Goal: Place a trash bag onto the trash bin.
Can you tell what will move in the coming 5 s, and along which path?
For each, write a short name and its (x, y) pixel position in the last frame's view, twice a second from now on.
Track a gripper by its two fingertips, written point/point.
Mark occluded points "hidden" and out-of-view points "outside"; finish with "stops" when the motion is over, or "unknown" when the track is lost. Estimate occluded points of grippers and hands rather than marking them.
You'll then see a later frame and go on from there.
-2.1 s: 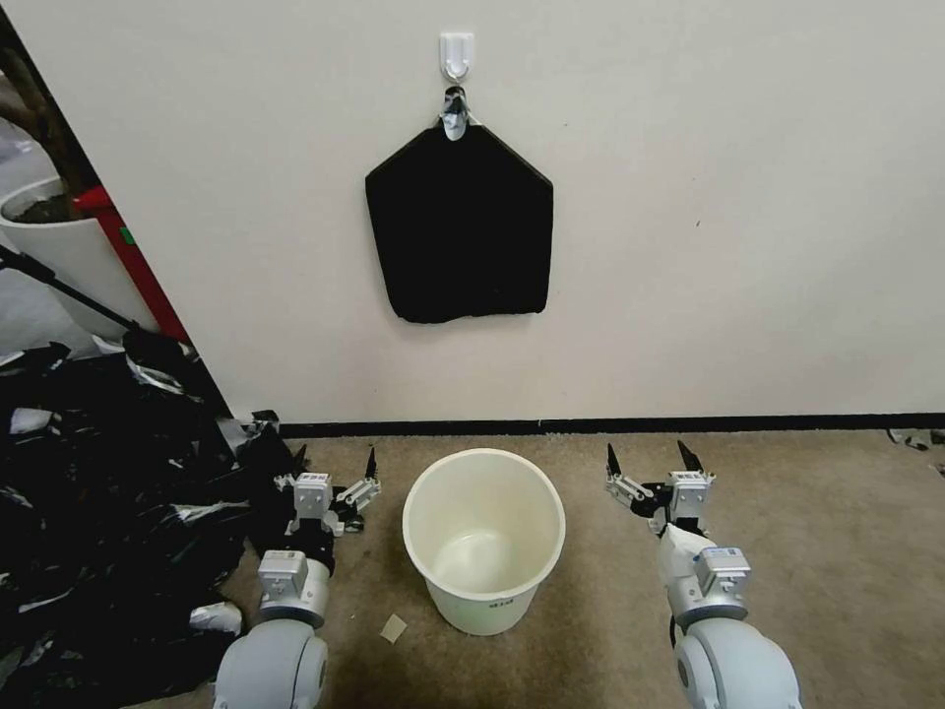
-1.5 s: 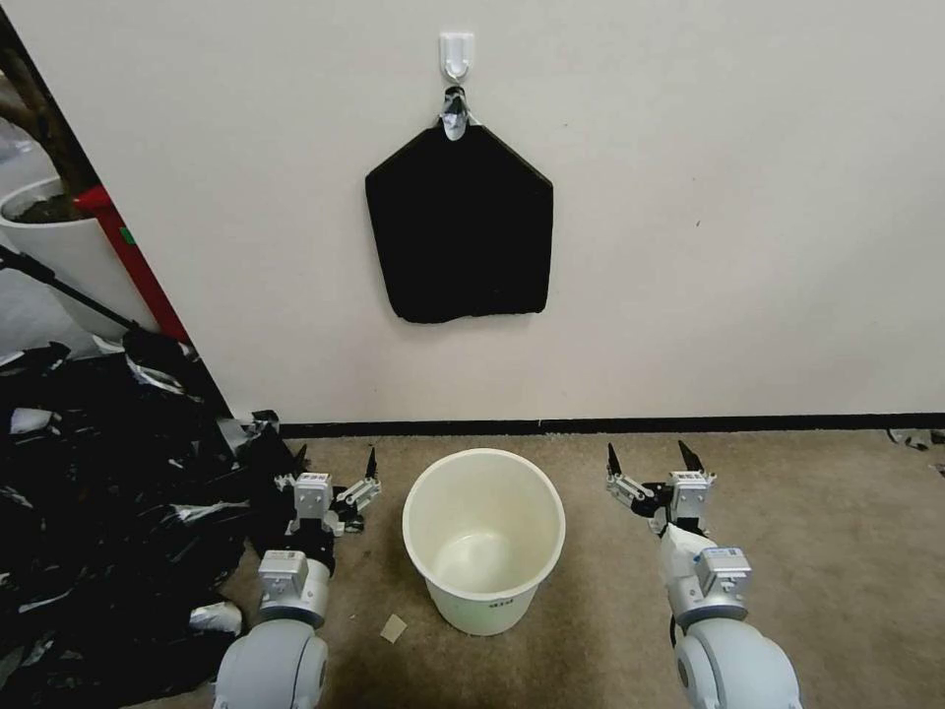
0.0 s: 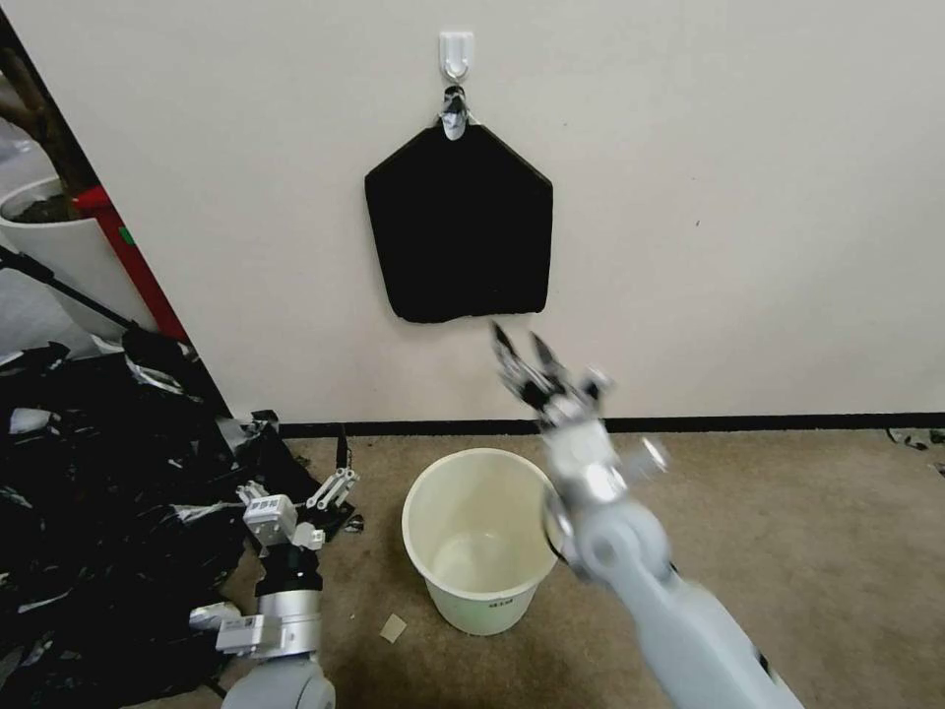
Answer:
robot's left gripper: (265, 441)/(341, 431) (230, 448)/(308, 435) (222, 449)/(302, 436) (223, 453)/(302, 440) (230, 454)/(308, 442) stops
robot's right gripper: (510, 317)/(474, 306) (465, 169)/(434, 139) (459, 141)/(424, 114) (451, 108)/(421, 84) (452, 116)/(426, 96) (452, 107)/(423, 87) (444, 101)/(431, 92) (454, 130)/(426, 112) (463, 119)/(427, 95) (454, 102)/(416, 75) (449, 97)/(418, 76)

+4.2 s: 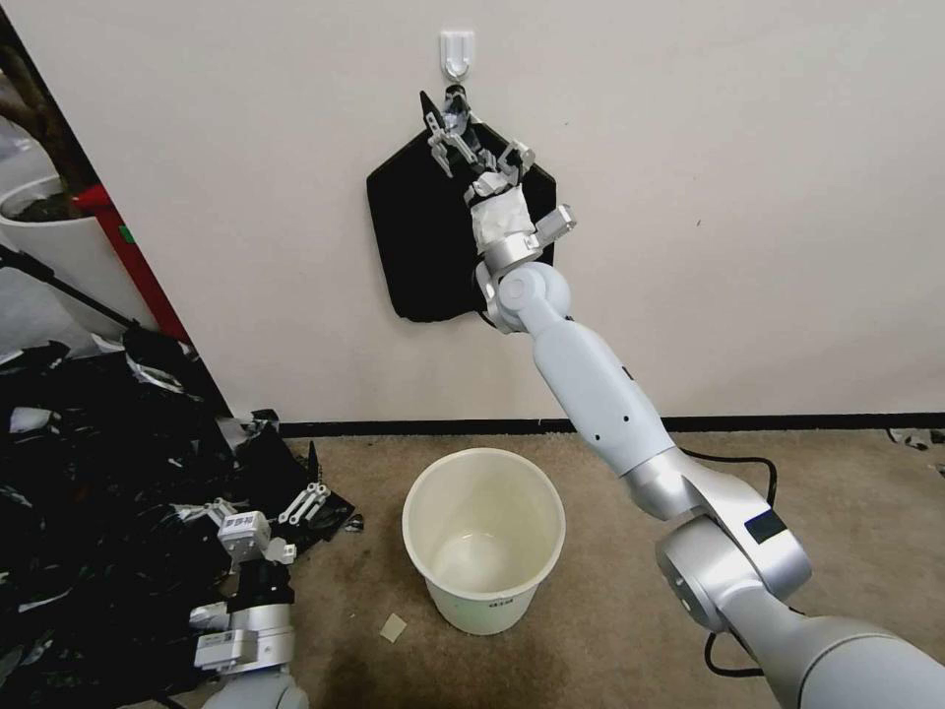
black trash bag: (462, 219) (453, 216) (444, 213) (441, 212) (461, 218) (465, 200) (464, 177) (466, 166) (479, 207) (464, 227) (465, 235)
robot's left gripper: (235, 457)/(313, 445) (235, 458)/(313, 446) (236, 457)/(314, 446) (236, 459)/(314, 447) (240, 460)/(317, 449) (244, 461)/(321, 449) (238, 461)/(316, 449) (240, 458)/(317, 446) (231, 441)/(306, 429) (245, 384)/(315, 378) (262, 317)/(336, 328)
robot's right gripper: (458, 114)/(421, 89) (452, 101)/(414, 75) (445, 89)/(423, 73) (442, 93)/(442, 93) (448, 109)/(448, 109) (471, 98)/(471, 98) (472, 111)/(472, 111) (496, 178)/(496, 178) (477, 267)/(477, 267) (459, 335)/(459, 335) (455, 344)/(455, 345)

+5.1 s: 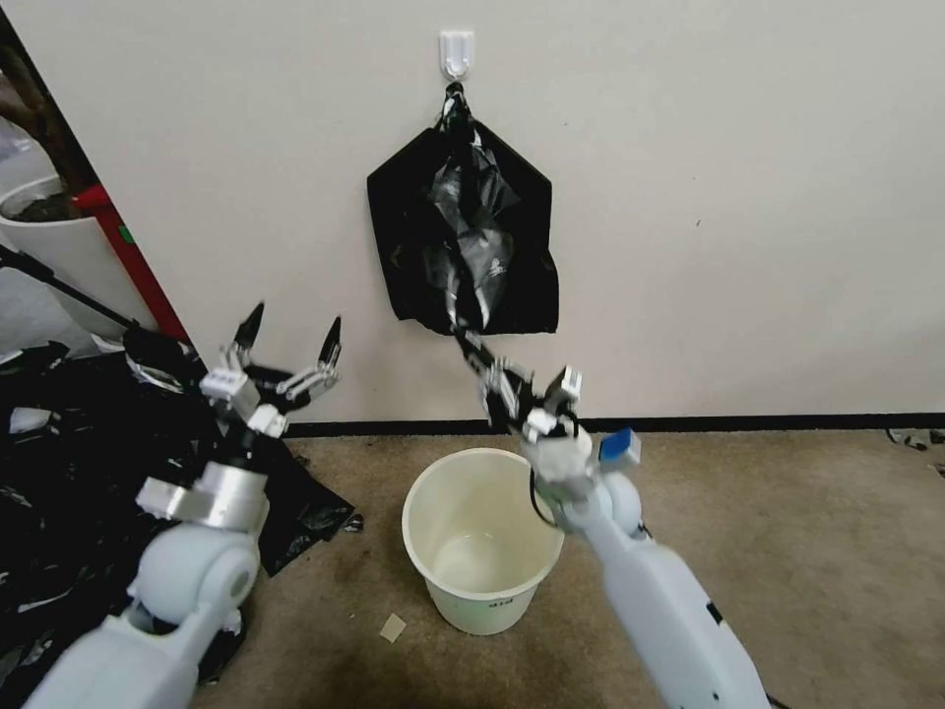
robot's left gripper: (267, 299)/(342, 315) (335, 196)/(406, 230) (403, 214)/(463, 252) (433, 233)/(470, 255) (432, 221)/(436, 223) (419, 221)/(419, 221) (424, 220)/(425, 220) (436, 219)/(436, 219) (438, 217)/(438, 217) (430, 223)/(431, 223) (424, 232)/(425, 232)
robot's right gripper: (459, 323)/(458, 323) (442, 303)/(441, 303) (436, 305)/(436, 305) (428, 307)/(428, 307) (442, 303)/(442, 304) (439, 308)/(439, 308) (565, 230)/(528, 243) (573, 221)/(504, 258) (564, 215)/(507, 252) (534, 221)/(514, 232) (541, 270)/(541, 270)

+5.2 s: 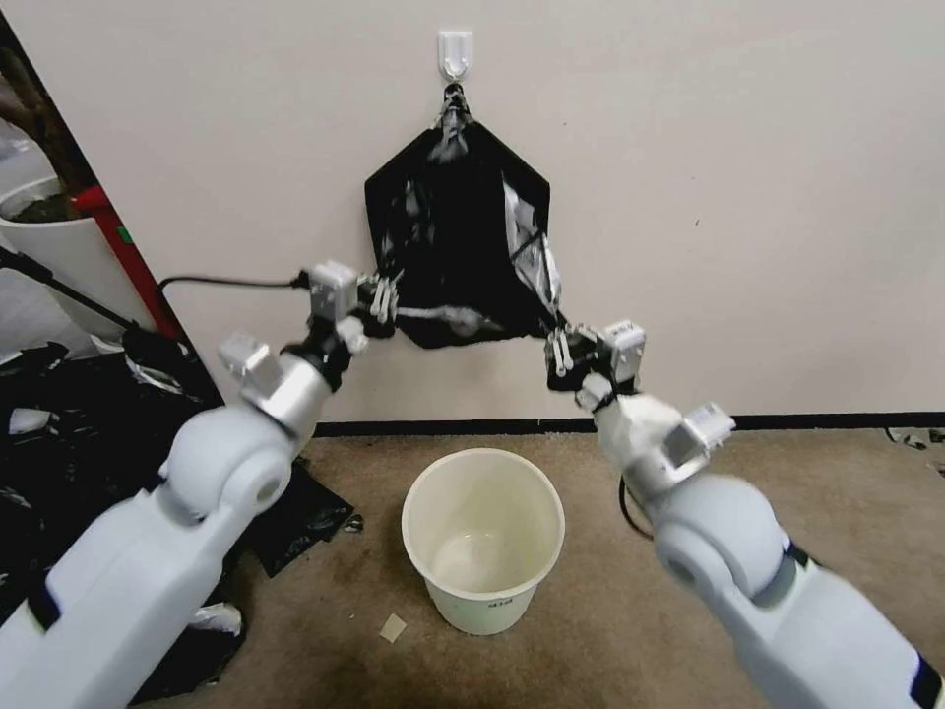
black trash bag: (465, 251) (478, 331) (491, 411) (492, 461) (490, 503) (489, 545) (485, 561) (486, 566) (487, 566) (487, 570) (490, 579)
robot's left gripper: (412, 254)/(412, 255) (432, 298)/(433, 298) (468, 363)/(468, 364) (479, 433)/(480, 433) (467, 507)/(467, 507) (420, 545)/(420, 545) (410, 576)/(411, 576) (414, 552)/(414, 552) (414, 563)/(414, 563) (391, 588)/(423, 604) (376, 572)/(441, 603)
robot's right gripper: (533, 300)/(533, 300) (533, 328)/(533, 328) (557, 388)/(556, 388) (558, 428)/(558, 428) (568, 515)/(567, 515) (564, 568)/(564, 568) (570, 590)/(569, 590) (571, 587)/(570, 587) (562, 587)/(562, 587) (575, 594)/(541, 606) (617, 582)/(547, 607)

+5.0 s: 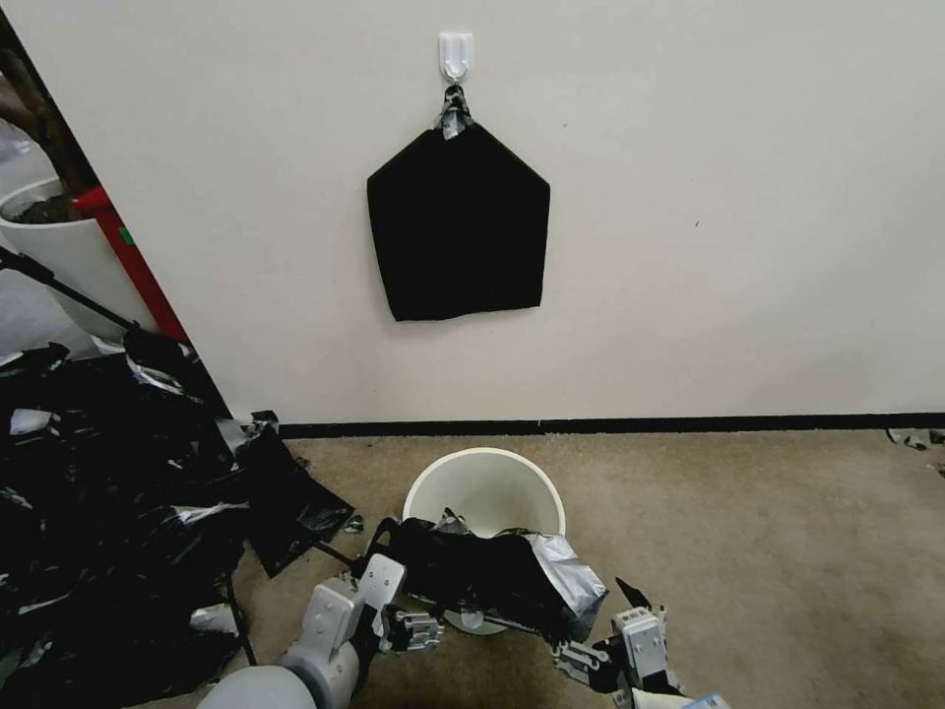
black trash bag: (490, 579) (489, 579) (489, 579) (481, 573) (444, 542) (463, 502) (471, 493) (471, 493) (473, 493) (476, 489) (482, 484)
white trash bin: (483, 539) (483, 539) (483, 539) (481, 536) (471, 520) (504, 503) (514, 499) stops
robot's left gripper: (376, 572)/(441, 603) (382, 506)/(451, 532) (310, 400)/(381, 394) (275, 401)/(346, 390) (265, 409)/(336, 394) (256, 423)/(326, 407) (253, 433)/(323, 417) (248, 417)/(313, 400) (265, 422)/(326, 407) (370, 434)/(420, 423) (430, 468)/(482, 466)
robot's right gripper: (617, 582)/(547, 607) (589, 467)/(526, 484) (543, 439)/(500, 466) (526, 459)/(503, 475) (528, 477)/(524, 477) (582, 486)/(578, 484) (609, 458)/(584, 450) (499, 455)/(450, 478) (493, 476)/(472, 484) (502, 478)/(502, 478) (528, 474)/(528, 474)

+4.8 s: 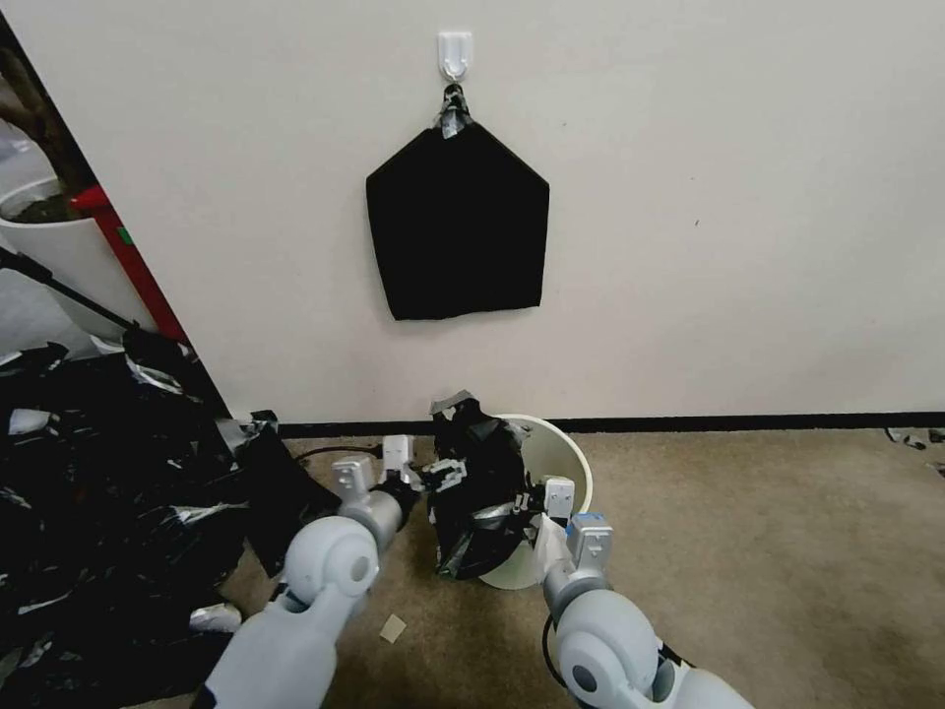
black trash bag: (478, 486) (487, 482) (490, 479) (489, 464) (493, 447) (495, 440) (485, 450) (480, 444) (477, 428) (474, 412) (472, 406)
white trash bin: (514, 499) (515, 501) (514, 501) (502, 497) (491, 491) (484, 479) (479, 462) (476, 449) (475, 438) (473, 428) (472, 423)
robot's left gripper: (417, 457)/(468, 452) (448, 487)/(498, 488) (452, 495)/(474, 495) (446, 484)/(447, 484) (432, 448)/(433, 449) (433, 431)/(435, 431) (430, 405)/(432, 405) (428, 394)/(430, 394) (425, 384)/(426, 384) (415, 380)/(416, 380) (407, 373)/(408, 373)
robot's right gripper: (517, 478)/(516, 478) (539, 474)/(539, 474) (540, 465)/(539, 465) (540, 446)/(540, 446) (560, 427)/(560, 427) (583, 453)/(582, 453) (523, 528)/(523, 528) (498, 508)/(498, 508) (516, 481)/(507, 487) (516, 471)/(478, 508) (513, 492)/(465, 550)

